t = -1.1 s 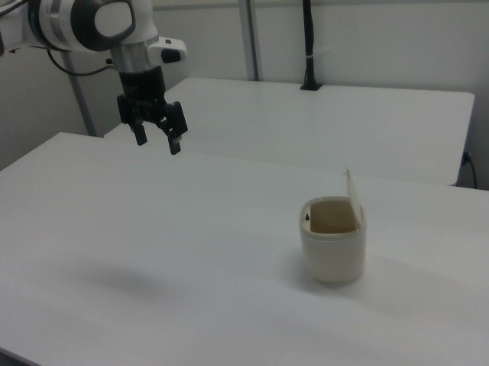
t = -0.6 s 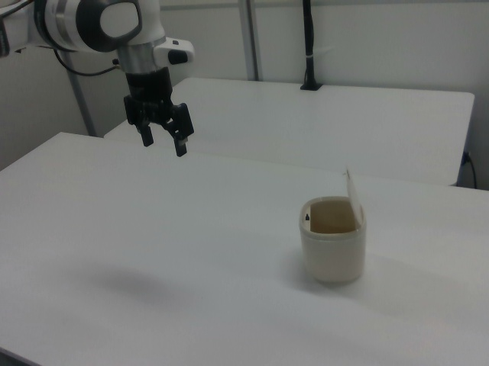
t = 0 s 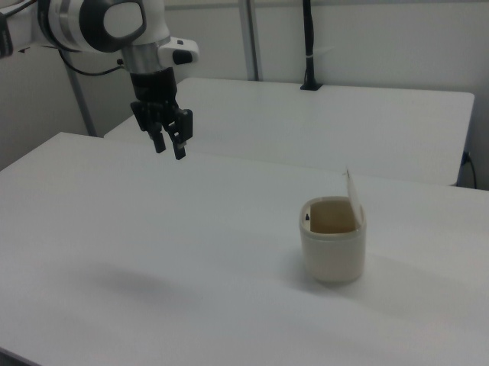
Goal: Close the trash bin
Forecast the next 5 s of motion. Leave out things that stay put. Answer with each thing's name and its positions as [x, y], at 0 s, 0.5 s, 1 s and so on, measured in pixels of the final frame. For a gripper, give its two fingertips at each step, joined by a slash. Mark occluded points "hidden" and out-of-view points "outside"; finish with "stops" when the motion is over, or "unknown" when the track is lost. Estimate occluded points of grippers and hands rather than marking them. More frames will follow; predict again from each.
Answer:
cream trash bin lid: [355, 199] [355, 199] [355, 199] [355, 199] [351, 201] [343, 205] [335, 210] [332, 214] stops
gripper: [181, 158]/[161, 152] [227, 138]/[227, 138] [324, 135]/[323, 135] [367, 159]/[367, 159] [361, 177]/[361, 177] [338, 189]/[337, 189] [316, 198]/[316, 198] [316, 213]/[315, 212] [313, 211]/[313, 210] [282, 167]/[281, 167] [171, 158]/[160, 154]

